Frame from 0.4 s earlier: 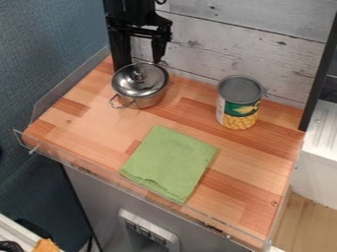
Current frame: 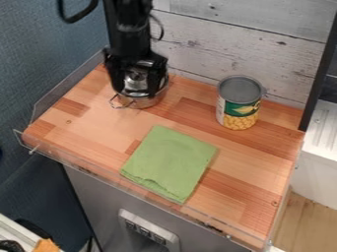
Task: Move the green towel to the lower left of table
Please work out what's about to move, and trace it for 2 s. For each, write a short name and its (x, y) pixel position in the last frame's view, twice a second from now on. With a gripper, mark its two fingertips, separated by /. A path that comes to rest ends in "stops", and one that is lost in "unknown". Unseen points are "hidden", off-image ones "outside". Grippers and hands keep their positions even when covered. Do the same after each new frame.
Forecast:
green towel: (169, 163) (165, 160) (146, 150) (127, 140) (115, 134)
black robot gripper: (118, 92)/(152, 97) (114, 123)/(150, 132) (104, 128)/(138, 137) (93, 133)/(125, 142) (87, 136)/(117, 145)

